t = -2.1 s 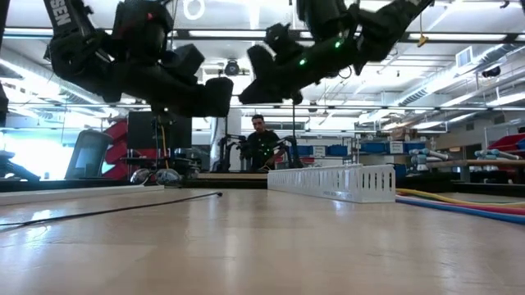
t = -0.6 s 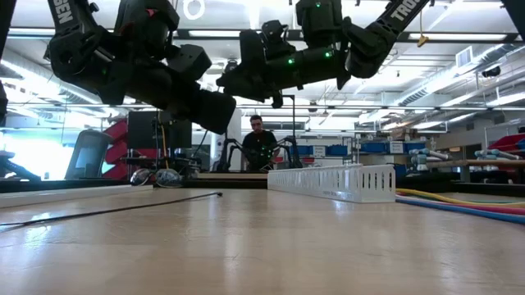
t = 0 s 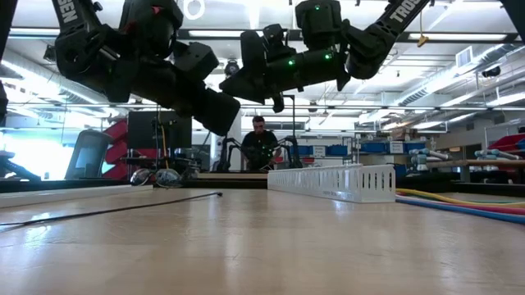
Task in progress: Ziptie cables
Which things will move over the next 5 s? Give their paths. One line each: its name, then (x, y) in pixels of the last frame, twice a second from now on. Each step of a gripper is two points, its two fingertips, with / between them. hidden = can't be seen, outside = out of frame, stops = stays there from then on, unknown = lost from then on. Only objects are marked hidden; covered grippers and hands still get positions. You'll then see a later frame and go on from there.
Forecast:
black zip tie: (201, 147) (203, 144) (201, 143) (204, 146) (206, 150) (208, 156) (208, 179) (226, 187) (226, 187) (219, 184) (214, 185)
black zip tie: (115, 210) (115, 210) (115, 210) (115, 210) (115, 210) (115, 210) (115, 210) (118, 210) (127, 213) (139, 218) (141, 219)
robot's left gripper: (223, 113)/(223, 113) (228, 121)/(228, 121) (219, 121)/(220, 121) (227, 119)/(227, 119) (228, 119)/(229, 119) (231, 120)/(232, 121) (234, 137)/(242, 143) (229, 150)/(234, 154) (229, 152)/(234, 151) (227, 140)/(227, 135) (228, 137)/(229, 131)
robot's right gripper: (219, 85)/(223, 89) (226, 104)/(227, 104) (228, 107)/(228, 107) (225, 98)/(229, 100) (231, 104)/(231, 104) (237, 117)/(237, 117) (246, 140)/(246, 140) (244, 148)/(244, 148) (250, 159)/(250, 159) (240, 138)/(240, 138) (239, 136)/(239, 136)

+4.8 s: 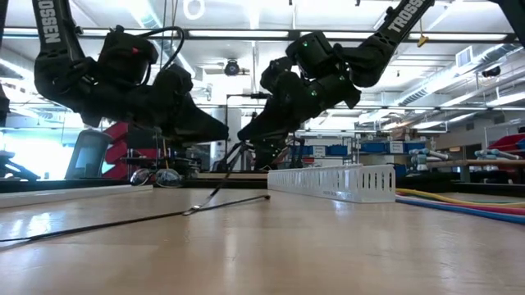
black zip tie: (218, 184) (209, 185) (203, 185) (190, 199) (190, 199) (190, 199) (190, 199) (191, 199) stops
robot's left gripper: (228, 136)/(228, 130) (228, 138)/(229, 131) (227, 138)/(229, 132) (226, 143)/(227, 136) (219, 158)/(224, 150) (238, 156)/(244, 153) (235, 161)/(239, 161) (236, 179)/(239, 179) (226, 186)/(230, 186) (233, 195)/(237, 195) (248, 186)/(251, 186)
robot's right gripper: (238, 135)/(238, 135) (243, 147)/(244, 147) (241, 141)/(247, 148) (233, 121)/(242, 133) (253, 157)/(260, 163) (275, 130)/(279, 133) (339, 131)/(344, 133) (343, 128)/(348, 131) stops

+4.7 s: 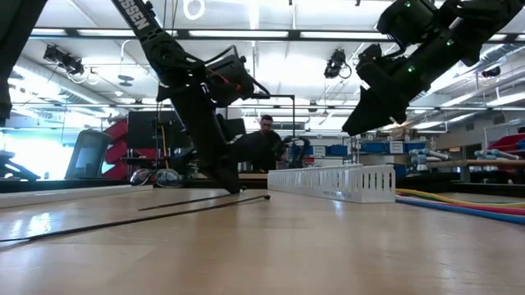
black zip tie: (194, 200) (196, 200) (197, 200) (197, 200) (196, 200) (182, 196) (181, 176) (161, 154) (166, 162) (172, 156) (166, 152)
robot's left gripper: (234, 195)/(237, 195) (253, 182)/(256, 182) (266, 171)/(277, 167) (245, 178)/(256, 177) (246, 189)/(258, 188) (249, 195)/(250, 195) (278, 153)/(278, 153) (232, 79)/(232, 79) (223, 104)/(223, 104) (219, 110)/(219, 110) (219, 114)/(219, 114)
robot's right gripper: (343, 129)/(347, 132) (343, 129)/(348, 132) (343, 129)/(348, 132) (343, 129)/(347, 132) (343, 129)/(347, 132) (343, 129)/(347, 132) (346, 130)/(349, 133) (325, 100)/(327, 108) (254, 92)/(258, 100) (249, 98)/(253, 106) (227, 95)/(230, 104)

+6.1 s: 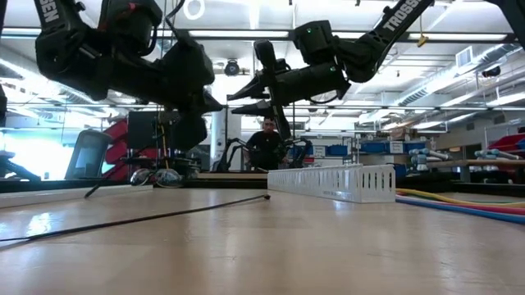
black zip tie: (147, 147) (154, 142) (154, 142) (149, 145) (139, 150) (140, 149) (145, 147) (149, 145) (150, 145) (149, 148) (167, 165)
robot's left gripper: (222, 107)/(222, 107) (227, 100)/(227, 100) (227, 101)/(227, 102) (228, 100)/(229, 101) (222, 114)/(222, 115) (221, 113)/(221, 113) (231, 104)/(231, 104) (231, 104)/(231, 105) (233, 104)/(234, 106) (231, 106)/(235, 109) (218, 135)/(221, 135)
robot's right gripper: (228, 99)/(231, 109) (227, 95)/(229, 100) (229, 97)/(229, 97) (230, 102)/(230, 102) (232, 106)/(232, 106) (232, 102)/(235, 113) (233, 102)/(236, 113) (233, 103)/(233, 104) (233, 107)/(233, 107) (238, 122)/(238, 122) (258, 150)/(258, 150)

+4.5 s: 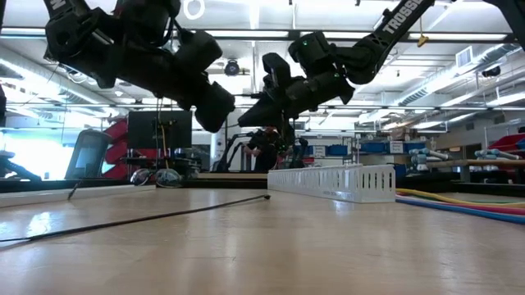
black zip tie: (149, 148) (167, 165) (184, 182) (201, 198) (210, 182) (215, 178) (212, 179) (203, 174) (208, 170) (210, 174) (211, 179)
robot's left gripper: (231, 106)/(235, 109) (218, 135)/(221, 135) (213, 123)/(211, 117) (234, 156)/(236, 150) (255, 135)/(255, 128) (262, 119)/(261, 112) (261, 126)/(259, 116) (261, 138)/(259, 123) (262, 130)/(261, 125) (262, 128)/(262, 128) (261, 141)/(261, 141)
robot's right gripper: (238, 122)/(238, 122) (258, 150)/(258, 150) (260, 131)/(260, 131) (273, 143)/(273, 143) (262, 119)/(262, 119) (263, 119)/(263, 119) (264, 118)/(264, 118) (259, 113)/(259, 113) (259, 115)/(259, 115) (260, 116)/(259, 116) (260, 107)/(258, 109)

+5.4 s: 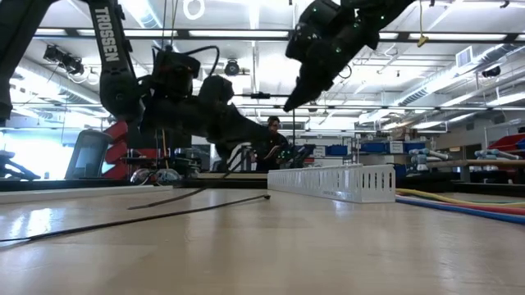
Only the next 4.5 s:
black zip tie: (212, 183) (209, 178) (206, 173) (206, 169) (212, 167) (216, 158) (215, 154) (217, 159) (219, 159) (224, 157)
robot's left gripper: (270, 134)/(270, 134) (246, 120)/(246, 120) (225, 124)/(225, 124) (225, 121)/(225, 121) (233, 124)/(233, 124) (243, 110)/(243, 110) (241, 115)/(241, 115) (241, 116)/(241, 116) (241, 116)/(241, 116) (253, 103)/(253, 103)
robot's right gripper: (284, 107)/(284, 109) (300, 135)/(300, 136) (289, 132)/(288, 134) (274, 131)/(273, 131) (249, 154)/(248, 150) (230, 162)/(227, 154) (224, 155)/(221, 147) (231, 153)/(229, 145) (223, 162)/(220, 153) (224, 168)/(221, 161)

